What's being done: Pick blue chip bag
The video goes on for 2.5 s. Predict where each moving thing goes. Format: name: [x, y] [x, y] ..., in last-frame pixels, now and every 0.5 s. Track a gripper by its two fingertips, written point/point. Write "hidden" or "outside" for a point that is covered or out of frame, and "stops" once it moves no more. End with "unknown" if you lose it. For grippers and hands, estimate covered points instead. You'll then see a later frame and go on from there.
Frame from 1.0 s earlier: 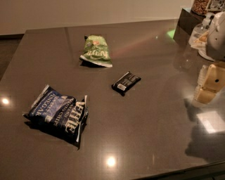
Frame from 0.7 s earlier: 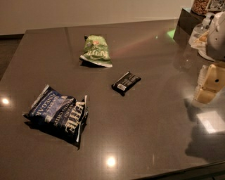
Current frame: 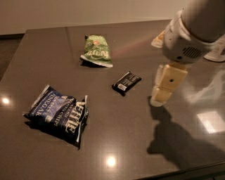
blue chip bag: [58, 115] [58, 115] [58, 115] [58, 115] [58, 112] [58, 108]
robot gripper: [156, 104]/[153, 44] [123, 118]/[119, 56] [94, 135]/[93, 69] [78, 140]/[78, 76] [71, 137]/[72, 89] [68, 129]/[70, 105]

